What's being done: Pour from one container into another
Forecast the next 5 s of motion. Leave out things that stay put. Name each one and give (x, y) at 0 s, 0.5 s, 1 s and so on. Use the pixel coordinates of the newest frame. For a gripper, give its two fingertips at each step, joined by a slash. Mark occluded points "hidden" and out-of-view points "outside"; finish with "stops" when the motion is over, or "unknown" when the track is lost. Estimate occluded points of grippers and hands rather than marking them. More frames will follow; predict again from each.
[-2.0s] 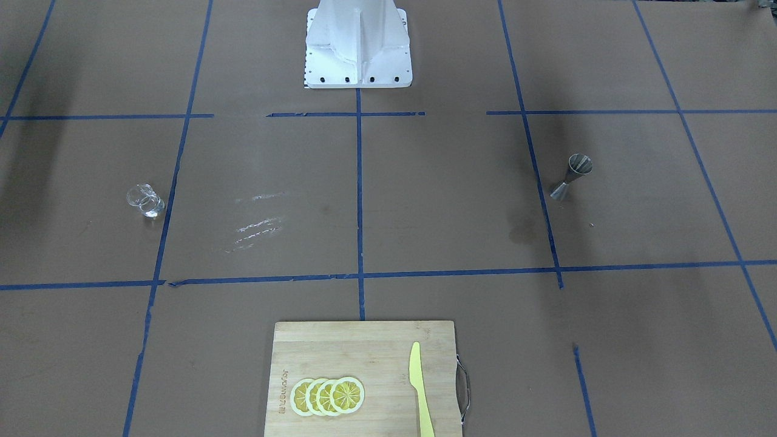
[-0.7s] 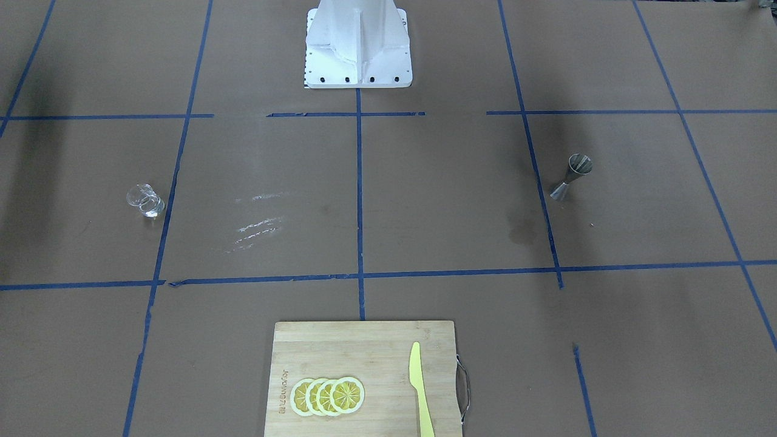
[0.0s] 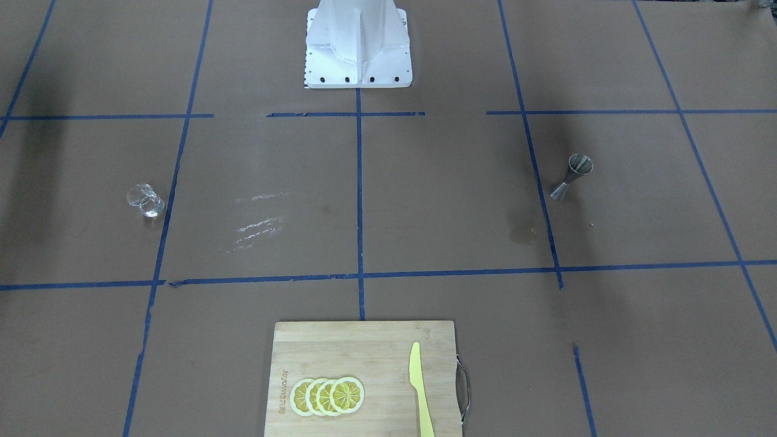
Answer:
robot's left gripper: outside outside outside outside/(747, 164) (738, 177)/(690, 156) (691, 178)/(645, 160) (651, 174)/(606, 160) (617, 165)/(575, 153) (603, 170)/(563, 160) (592, 176)/(553, 166) (585, 182)/(546, 172)

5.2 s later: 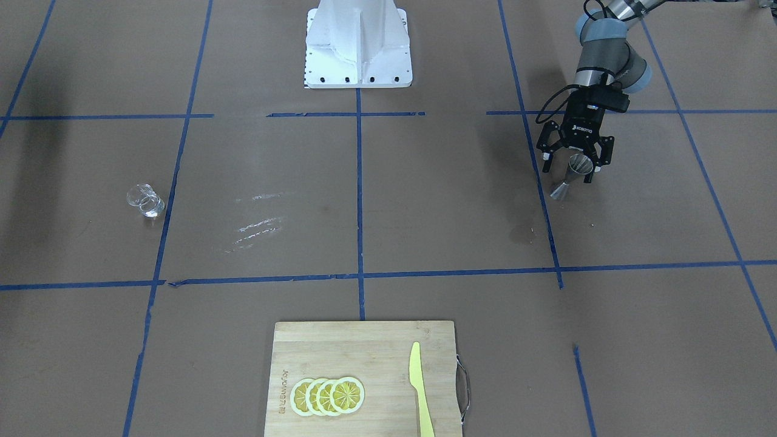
steel jigger: (571, 177) (571, 177) (571, 177) (572, 177) (571, 173) (565, 161) (553, 151) (533, 147) (490, 151) (437, 159) (397, 163)
robot's left gripper: (585, 184)/(547, 174) (581, 187)/(552, 179) (573, 187)/(560, 184) (573, 187)/(562, 185) (572, 184)/(563, 181) (569, 172)/(560, 168) (555, 163)/(546, 159) (532, 159)/(523, 153) (500, 163)/(494, 156) (443, 174)/(437, 167) (378, 178)/(373, 170)

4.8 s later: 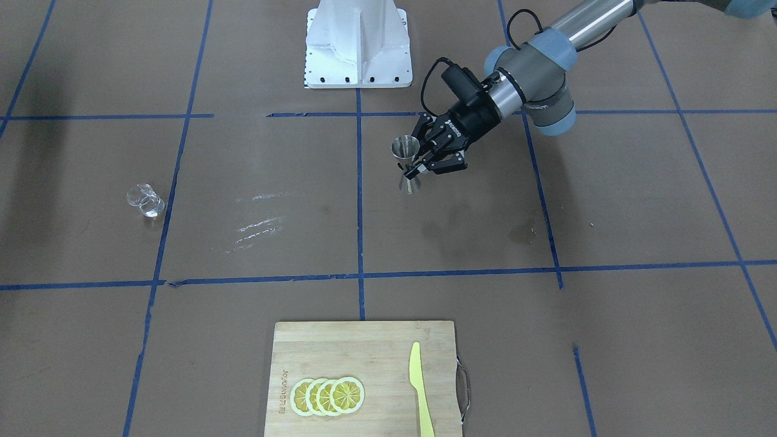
steel jigger: (408, 163) (385, 163) (362, 164) (338, 165) stops
robot's left gripper: (406, 176)/(400, 168) (350, 184)/(346, 175) (337, 181)/(333, 173) (336, 179)/(332, 170) (338, 179)/(334, 171) stops
robot's right gripper: outside outside outside (19, 169)/outside (98, 181)/(47, 186) (141, 184)/(92, 184) (159, 191)/(111, 189) (164, 197)/(117, 194) (164, 200)/(118, 197) (173, 203)/(127, 200) (174, 209)/(131, 206)

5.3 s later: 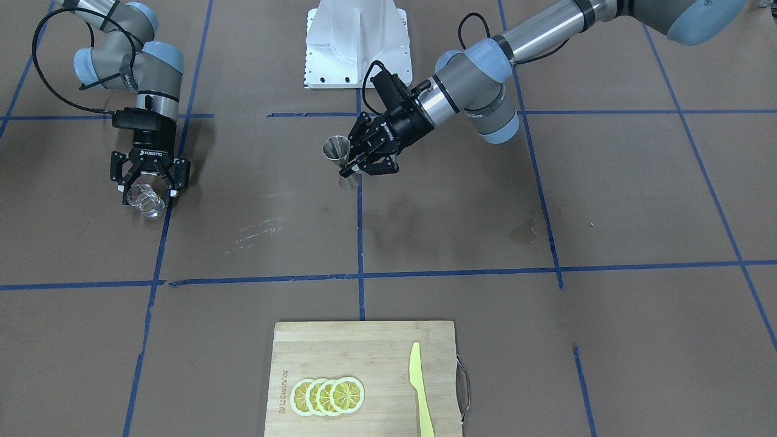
small clear glass cup: (146, 200) (145, 200) (144, 200) (144, 199) (148, 190) (180, 176) (234, 158) (254, 148) (273, 138) (293, 127) (302, 122)
robot's right gripper: (168, 211)/(129, 208) (165, 213)/(131, 210) (160, 214)/(135, 212) (158, 214)/(132, 212) (161, 210)/(133, 209) (197, 192)/(167, 193) (259, 173)/(228, 174) (307, 160)/(278, 160) (307, 152)/(279, 150) (305, 144)/(279, 139) (312, 139)/(288, 133)

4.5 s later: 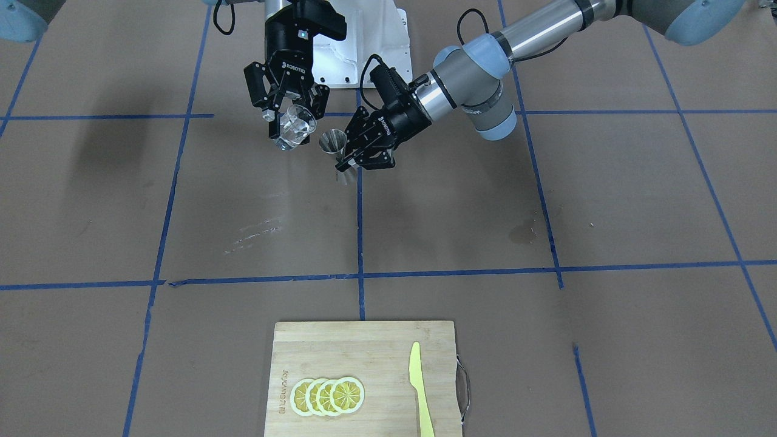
robot's right gripper: (305, 144)/(279, 139) (312, 139)/(288, 133) (313, 139)/(291, 131) stops

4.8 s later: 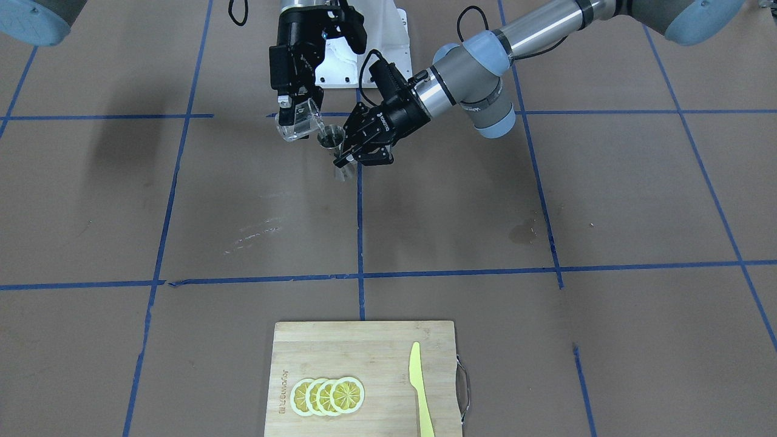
steel jigger: (336, 151) (336, 151) (336, 151) (336, 151) (348, 156) (366, 164) (387, 171) (431, 164) (475, 158) (518, 154) (558, 152)
small clear glass cup: (300, 120) (303, 117) (306, 115) (297, 121) (283, 132) (267, 144) (252, 154) stops
robot's left gripper: (336, 163)/(333, 155) (336, 163)/(333, 155) (336, 163)/(333, 155) (336, 163)/(332, 155) (336, 164)/(333, 156) (349, 178)/(345, 170) (384, 184)/(379, 176) (430, 179)/(425, 170) (471, 176)/(465, 168) (521, 154)/(515, 146) (563, 159)/(555, 152)
robot's right gripper: (304, 139)/(289, 127) (308, 135)/(293, 123) (312, 133)/(294, 122) (309, 137)/(289, 127) (279, 162)/(256, 152) (260, 173)/(235, 163) (257, 175)/(233, 165) stops

